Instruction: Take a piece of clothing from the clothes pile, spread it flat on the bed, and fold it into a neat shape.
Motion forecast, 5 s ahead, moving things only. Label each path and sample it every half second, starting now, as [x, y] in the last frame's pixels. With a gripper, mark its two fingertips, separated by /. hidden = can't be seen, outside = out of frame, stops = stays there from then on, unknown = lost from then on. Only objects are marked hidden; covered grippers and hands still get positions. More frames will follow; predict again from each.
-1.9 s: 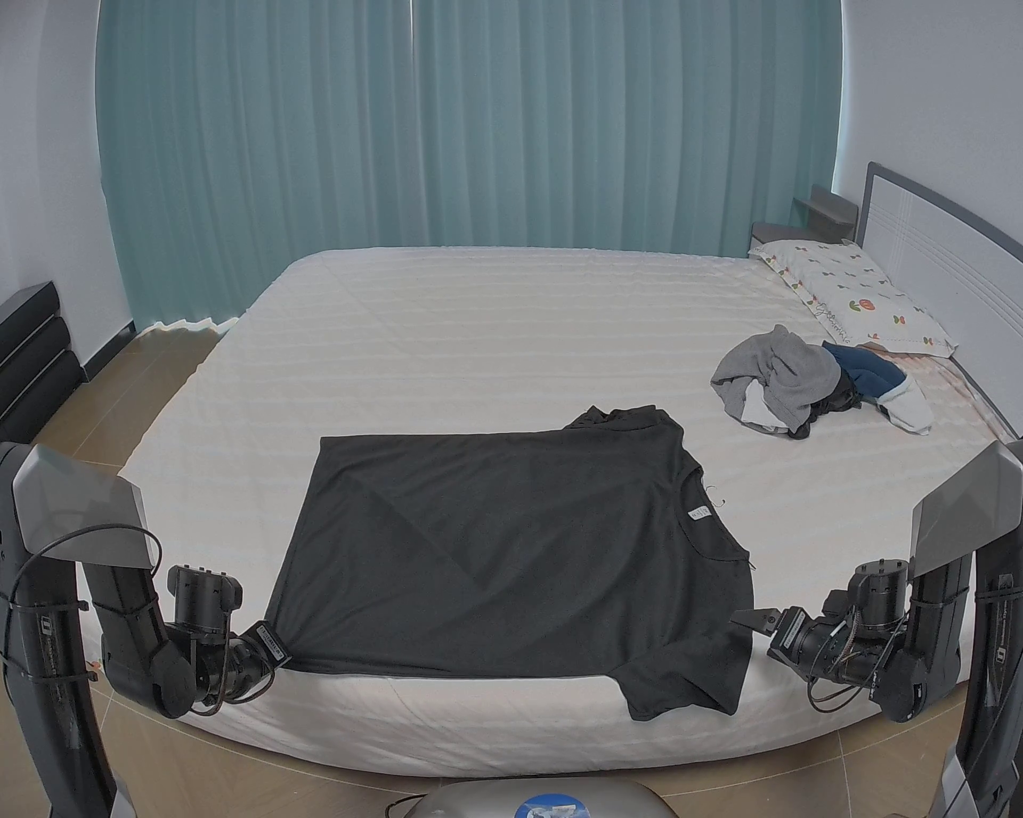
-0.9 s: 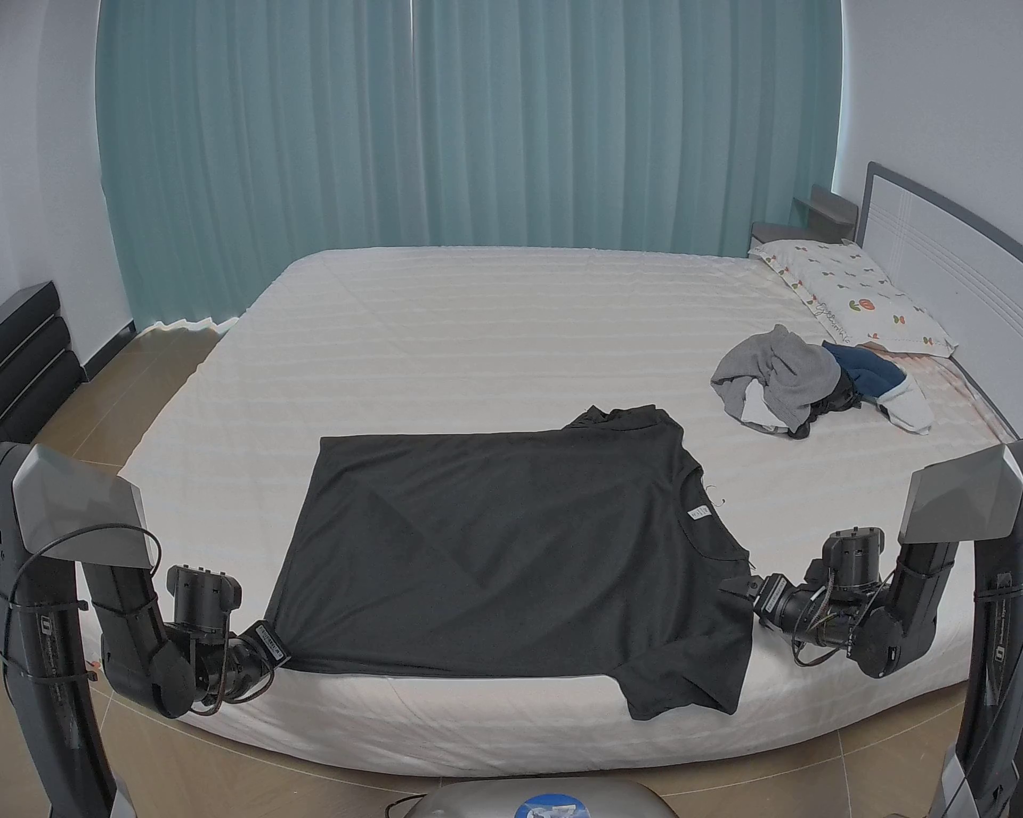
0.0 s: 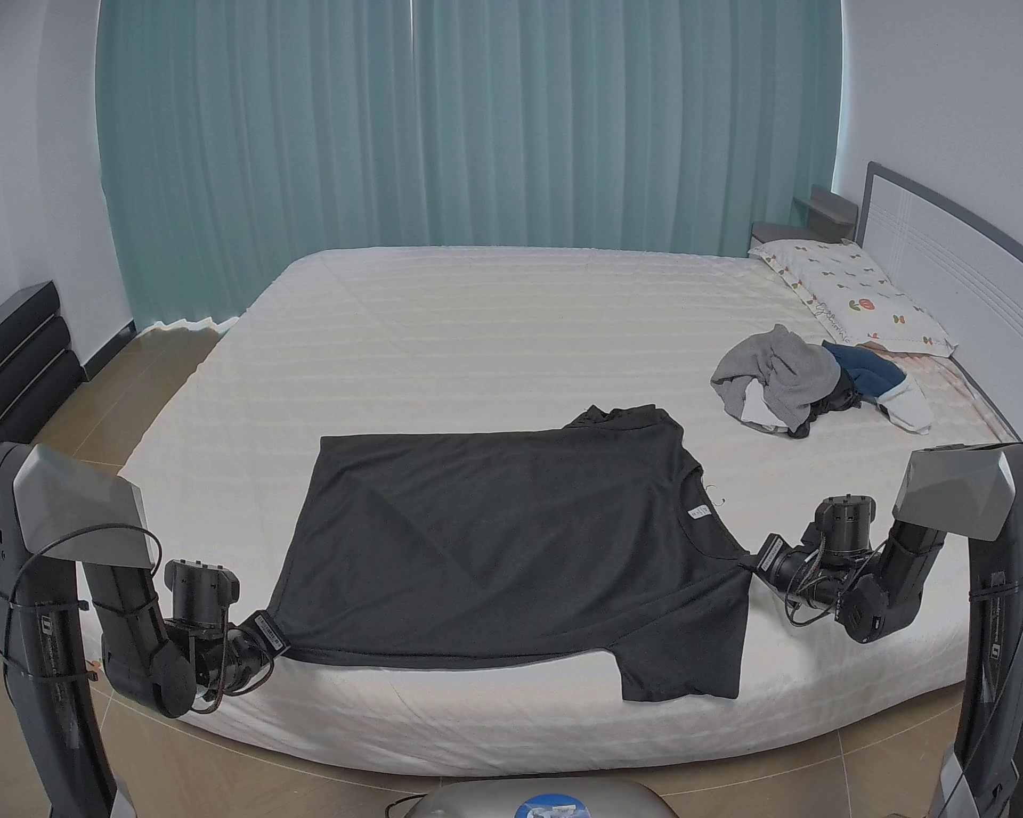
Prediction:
black T-shirt: [524, 550] [522, 542] [521, 540] [521, 540] [521, 540] [521, 540] [520, 549] [519, 559] [518, 570] [518, 585] [518, 587]
robot's left gripper: [272, 641]/[275, 639] [274, 635]/[277, 633] [276, 635]/[279, 632] [276, 636]/[279, 633] [276, 636]/[279, 633] [276, 636]/[280, 633] [272, 636]/[275, 634] [255, 641]/[258, 640] [246, 665]/[250, 664] [242, 684]/[246, 684] [241, 702]/[245, 702]
robot's right gripper: [745, 552]/[747, 554] [744, 530]/[746, 532] [737, 534]/[771, 572] [729, 594]/[766, 624] [697, 606]/[737, 630] [723, 624]/[725, 625] [756, 640]/[758, 642] [766, 675]/[768, 676] [770, 690]/[772, 691] [774, 715]/[776, 715] [779, 719]/[782, 719]

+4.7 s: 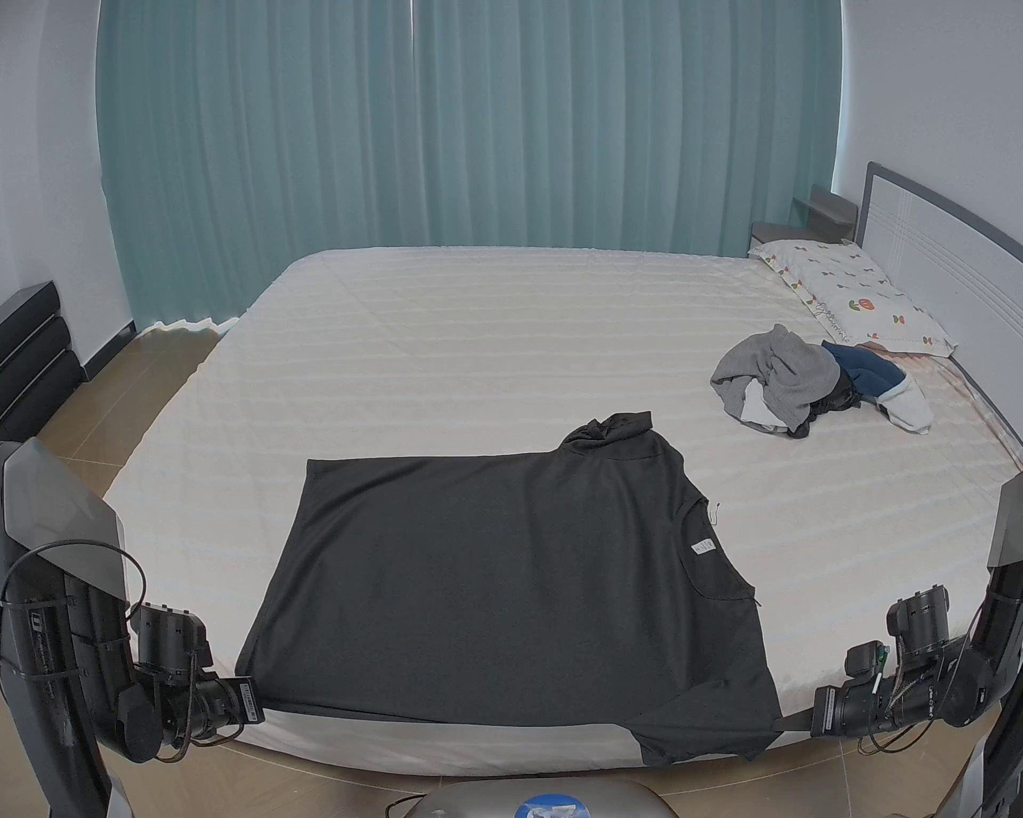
black T-shirt: [518, 591] [518, 584] [518, 577] [518, 570] [518, 579] [518, 588] [518, 596] [516, 590] [512, 575] stops
robot's left gripper: [242, 694]/[246, 694] [241, 693]/[245, 693] [239, 635]/[243, 634] [238, 648]/[242, 646] [241, 648]/[244, 646] [224, 688]/[228, 687] [219, 703]/[223, 702] [218, 660]/[222, 659] [238, 608]/[241, 606] [260, 596]/[263, 594] [272, 593]/[275, 590]
robot's right gripper: [777, 718]/[780, 718] [781, 709]/[784, 709] [785, 669]/[787, 670] [785, 642]/[787, 643] [790, 663]/[792, 663] [793, 680]/[796, 680] [796, 705]/[798, 705] [793, 653]/[796, 653] [769, 593]/[772, 593] [743, 567]/[745, 568] [726, 572]/[728, 573]

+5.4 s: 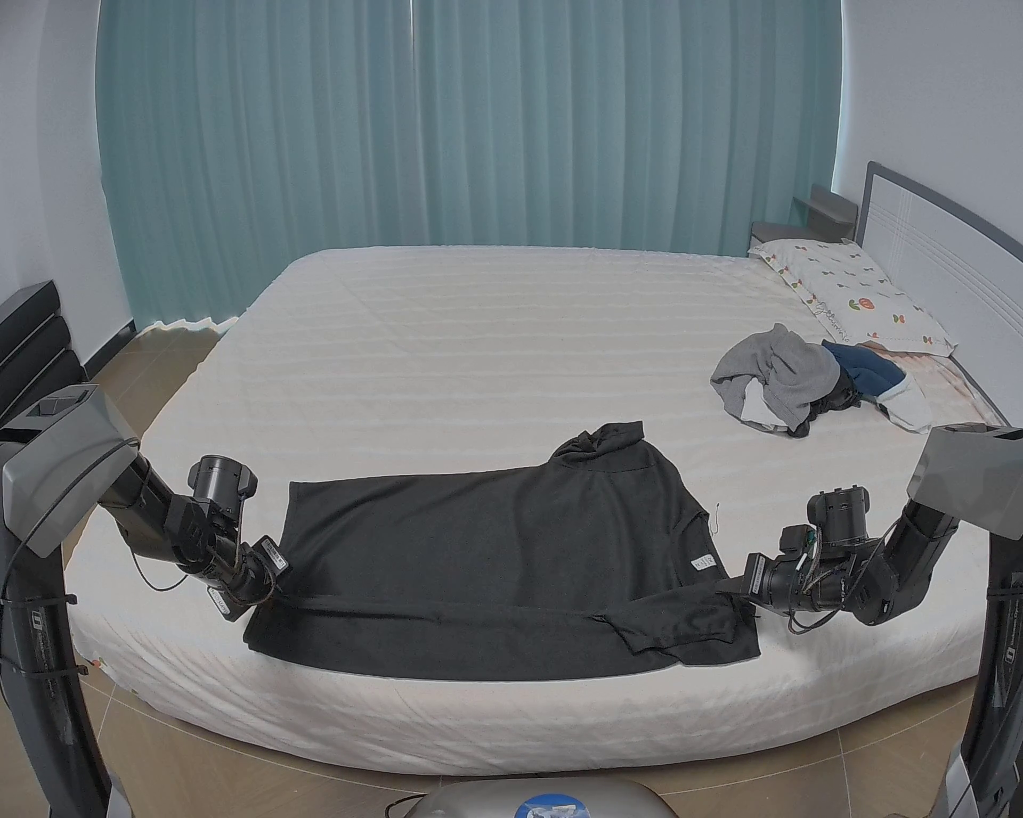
black T-shirt: [510, 574] [510, 574] [510, 574] [510, 575] [510, 577] [510, 590] [510, 612] stops
robot's left gripper: [276, 596]/[279, 594] [254, 616]/[302, 572] [247, 599]/[277, 534] [262, 605]/[290, 537] [265, 610]/[293, 543] [265, 613]/[298, 548] [260, 654]/[312, 606] [263, 642]/[314, 594] [247, 614]/[285, 559] [256, 613]/[292, 556] [255, 619]/[294, 564]
robot's right gripper: [718, 580]/[721, 581] [698, 564]/[740, 588] [697, 568]/[735, 617] [676, 584]/[718, 632] [692, 574]/[726, 625] [704, 568]/[728, 624] [700, 577]/[727, 631] [698, 583]/[726, 635] stops

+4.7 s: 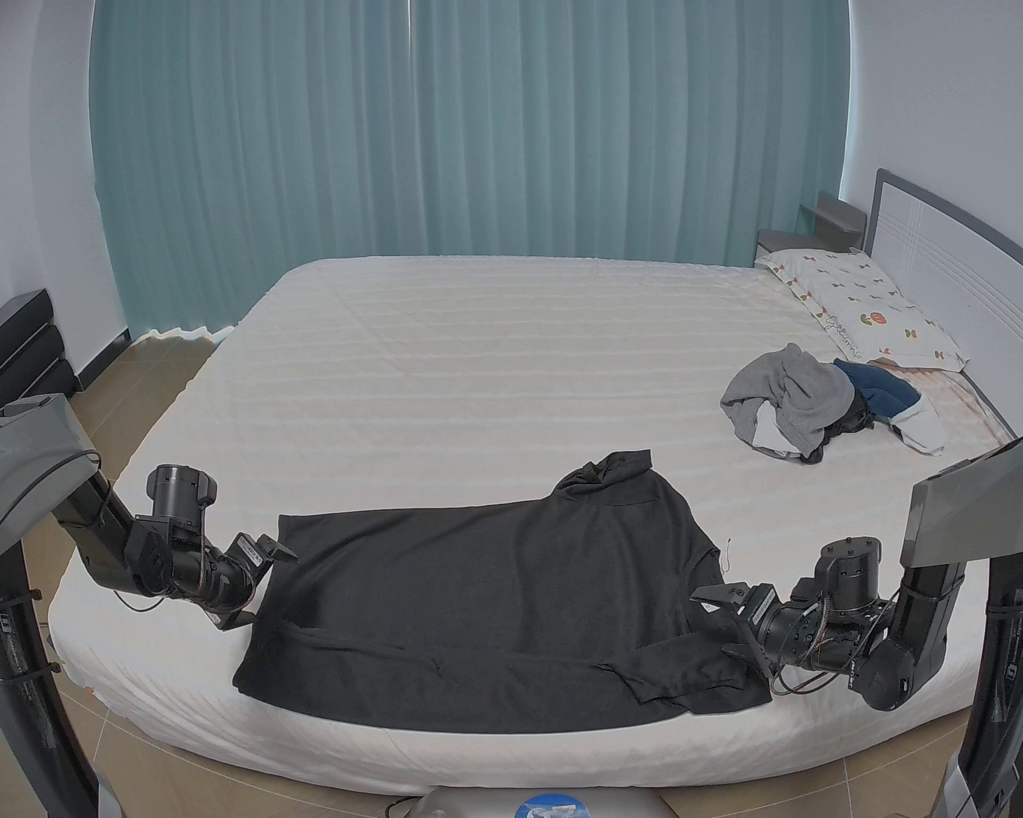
robot's left gripper: [257, 618]/[296, 563] [255, 623]/[298, 570] [255, 636]/[304, 591] [272, 619]/[275, 617] [268, 624]/[270, 622] [268, 625]/[271, 623] [268, 626]/[271, 624] [268, 629]/[270, 627] [258, 618]/[260, 615] [251, 616]/[254, 613] [263, 625]/[266, 622]
robot's right gripper: [697, 588]/[726, 639] [697, 589]/[726, 639] [696, 591]/[726, 640] [700, 581]/[732, 628] [692, 577]/[731, 608] [696, 599]/[735, 621] [715, 631]/[717, 631] [724, 604]/[727, 605] [736, 595]/[738, 596] [745, 590]/[747, 591] [727, 592]/[728, 593]

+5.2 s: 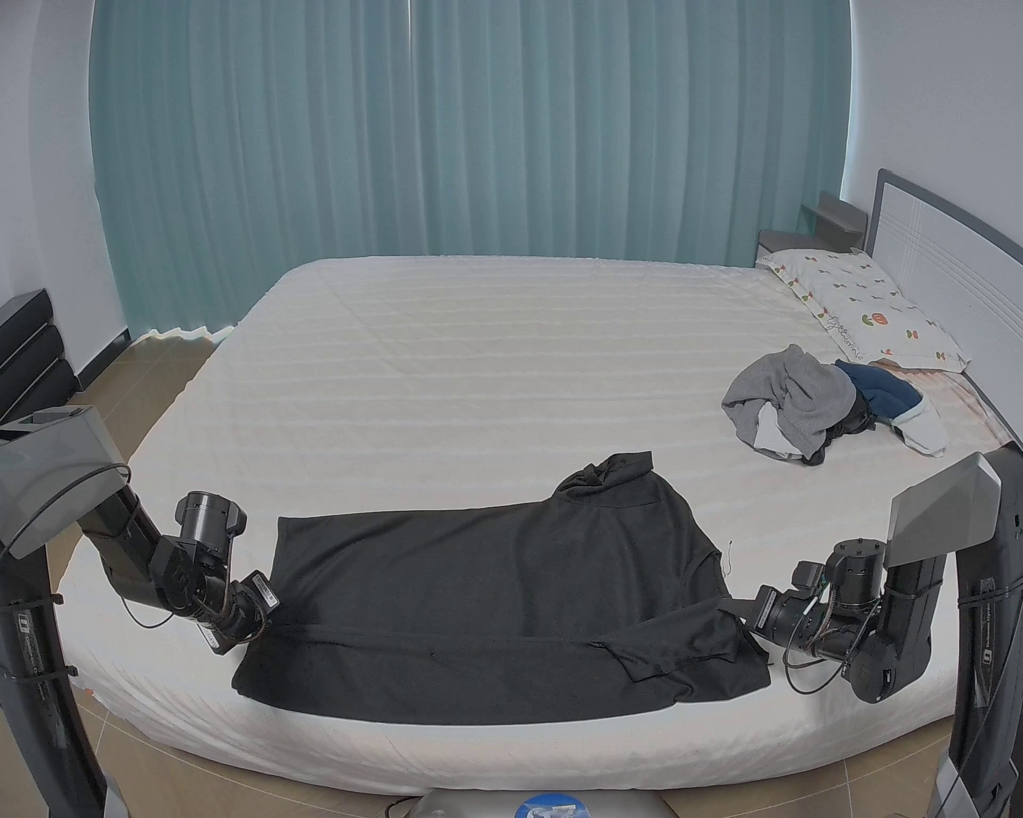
robot's left gripper: [265, 627]/[268, 625] [244, 646]/[293, 608] [249, 637]/[292, 590] stops
robot's right gripper: [722, 597]/[724, 598] [704, 587]/[740, 609] [697, 585]/[735, 618] [675, 626]/[715, 663] [669, 625]/[711, 661] [689, 638]/[694, 642] [691, 639]/[694, 641] [690, 669]/[694, 671] [676, 647]/[728, 671] [689, 610]/[737, 639] [668, 614]/[709, 650]

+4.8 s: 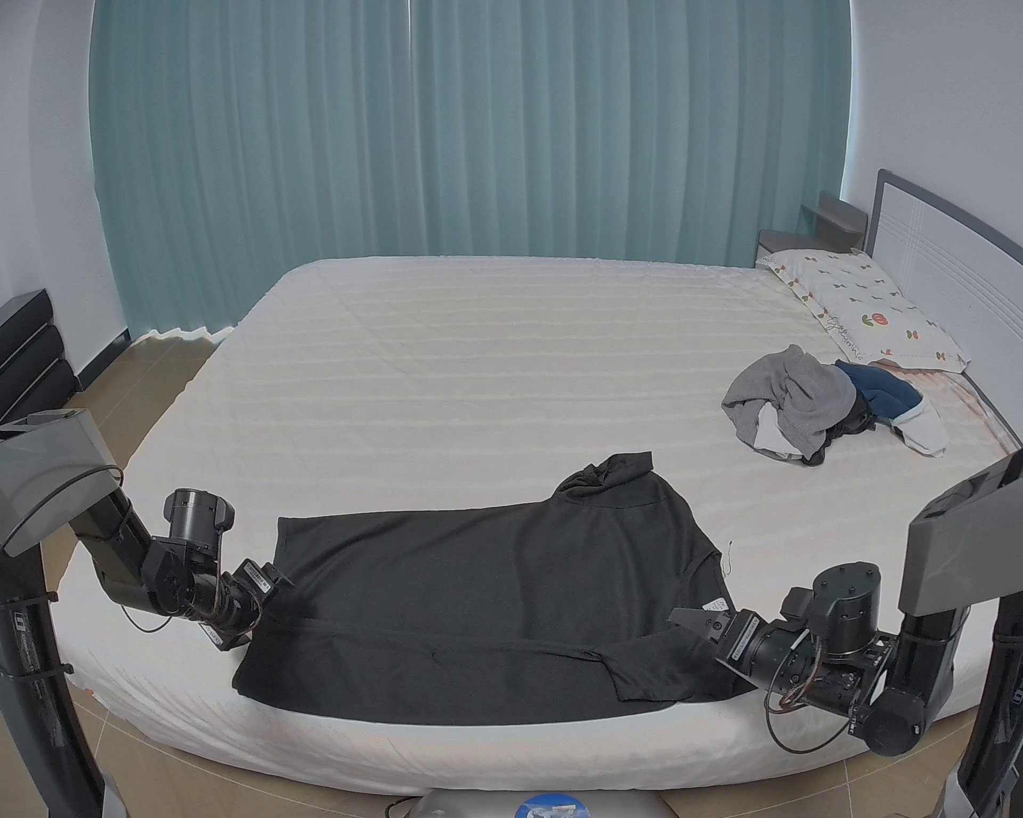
black T-shirt: [510, 610] [510, 610] [510, 610] [519, 610] [530, 610] [536, 608] [522, 603] [517, 615] stops
robot's left gripper: [248, 637]/[290, 589] [247, 637]/[289, 588] [236, 610]/[276, 558] [236, 607]/[274, 554] [240, 606]/[277, 551] [255, 598]/[290, 539] [256, 595]/[290, 537] [262, 582]/[297, 522] [263, 559]/[297, 497] [267, 539]/[307, 490] [279, 531]/[321, 498]
robot's right gripper: [675, 606]/[718, 641] [686, 611]/[723, 650] [703, 589]/[728, 641] [704, 586]/[728, 639] [704, 582]/[728, 635] [705, 581]/[729, 634] [705, 582]/[729, 635] [704, 583]/[729, 636] [702, 589]/[727, 641] [701, 591]/[727, 643] [698, 597]/[725, 647]

